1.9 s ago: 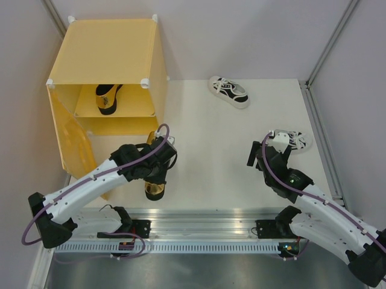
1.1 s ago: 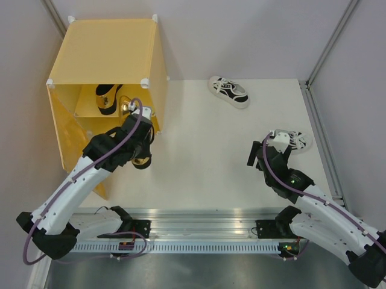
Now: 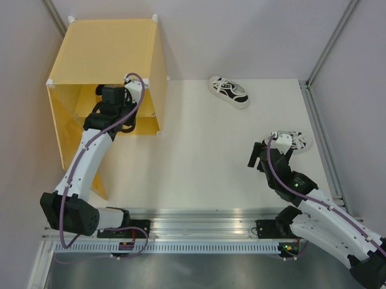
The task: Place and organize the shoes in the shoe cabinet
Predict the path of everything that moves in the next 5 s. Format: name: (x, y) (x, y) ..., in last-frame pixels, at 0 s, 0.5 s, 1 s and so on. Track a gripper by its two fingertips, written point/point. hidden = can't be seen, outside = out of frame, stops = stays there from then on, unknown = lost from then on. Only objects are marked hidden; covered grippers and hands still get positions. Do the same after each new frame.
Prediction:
robot's left gripper: (132, 115)/(132, 115) (129, 103)/(132, 104) (112, 95)/(132, 100) (115, 132)/(133, 130) (114, 126)/(130, 124) (119, 120)/(129, 119) (121, 115)/(131, 113) (121, 111)/(130, 109) (122, 110)/(130, 108) (121, 108)/(132, 105) (114, 122)/(134, 116)

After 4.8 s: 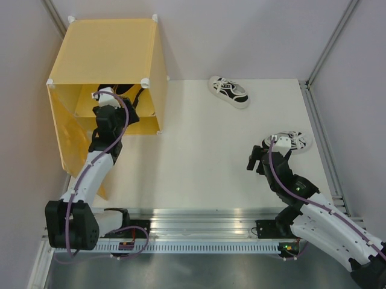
black and white sneaker: (229, 92) (229, 92) (229, 92) (229, 92) (229, 92) (228, 105) (219, 129) (204, 147) (187, 156) (186, 154) (195, 146)
robot's left gripper: (115, 114)/(134, 108) (118, 138)/(139, 134) (124, 151)/(143, 148) (126, 150)/(145, 149) (126, 150)/(145, 149) (126, 150)/(145, 149) (126, 150)/(145, 149) (126, 150)/(146, 149) (138, 154)/(155, 151) (163, 161)/(180, 161) (180, 157)/(199, 155)
robot's right gripper: (250, 157)/(270, 159) (250, 152)/(270, 155) (242, 111)/(262, 113) (246, 90)/(262, 93) (243, 92)/(255, 94) (246, 102)/(246, 102) (235, 140)/(235, 140) (216, 154)/(220, 156) (183, 176)/(191, 175) (195, 162)/(204, 162) (209, 150)/(220, 150)

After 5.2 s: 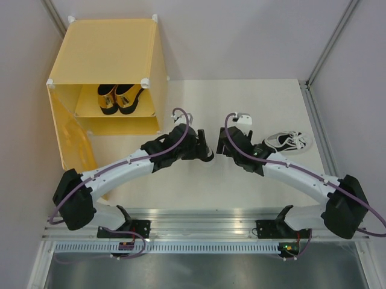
black and white sneaker: (195, 146) (195, 146) (192, 148) (187, 154) (173, 167) (171, 168) (170, 168) (152, 168) (134, 141) (130, 136) (130, 137)
robot's left gripper: (190, 151)/(208, 150) (206, 147)/(223, 147) (206, 155)/(215, 156) (202, 159)/(202, 159) (179, 180)/(181, 181) (177, 176)/(186, 177) (181, 177)/(181, 177) (164, 176)/(164, 176) (147, 149)/(147, 149) (140, 145)/(140, 145) (128, 133)/(142, 134)
robot's right gripper: (221, 144)/(238, 145) (252, 153)/(270, 159) (254, 155)/(273, 161) (252, 156)/(271, 161) (249, 156)/(267, 162) (247, 157)/(265, 163) (247, 159)/(265, 164) (246, 159)/(265, 164) (247, 160)/(265, 165) stops

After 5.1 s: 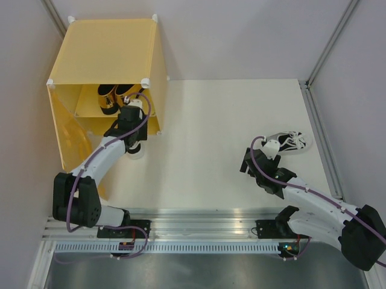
black and white sneaker: (130, 137) (128, 136) (128, 135) (125, 129) (121, 123) (118, 121) (115, 120) stops
robot's left gripper: (127, 133)/(142, 133) (129, 154)/(140, 149) (131, 152)/(137, 149) (129, 144)/(129, 143) (122, 136)/(122, 136) (117, 131)/(117, 131) (114, 130)/(115, 130) (112, 130)/(115, 129) (111, 132)/(115, 130) (110, 146)/(113, 143) (108, 145)/(111, 141)

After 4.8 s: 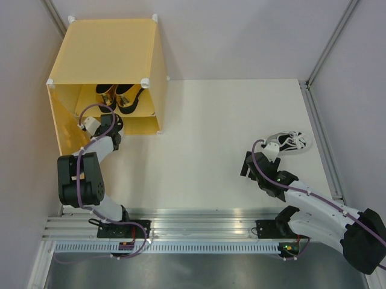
robot's left gripper: (108, 145)/(111, 142) (110, 142)/(112, 138) (110, 139)/(113, 135) (108, 138)/(110, 134) (107, 136)/(109, 132) (108, 137)/(111, 132) (111, 146)/(116, 136) (111, 147)/(124, 133) (127, 147)/(145, 144) (130, 151)/(149, 151) (129, 150)/(148, 150)
robot's right gripper: (245, 167)/(263, 171) (245, 167)/(263, 171) (245, 167)/(264, 171) (246, 167)/(264, 171) (246, 167)/(264, 171) (246, 167)/(264, 171) (247, 166)/(265, 170) (253, 154)/(273, 160) (277, 144)/(295, 155) (280, 140)/(295, 153) (276, 141)/(289, 153)

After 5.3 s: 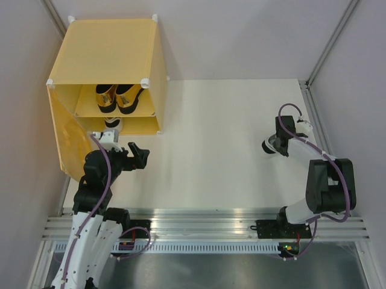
black and white sneaker: (285, 140) (243, 142) (199, 149) (196, 150) (195, 150) (195, 150) (195, 150) (195, 150) (184, 157) (164, 154) (148, 148)
robot's left gripper: (129, 150)/(148, 150) (129, 151)/(148, 150) (128, 151)/(147, 150) (134, 152)/(152, 152) (160, 154)/(178, 154) (192, 152)/(212, 156) (197, 157)/(211, 160) (201, 159)/(204, 159) (194, 165)/(194, 165) (170, 170)/(170, 170) (155, 149)/(155, 149)
robot's right gripper: (281, 148)/(283, 150) (251, 146)/(251, 146) (209, 150)/(209, 150) (199, 149)/(208, 149) (215, 133)/(233, 136) (255, 144)/(274, 152) (258, 156)/(278, 163) (258, 157)/(278, 165) (256, 158)/(276, 165) stops

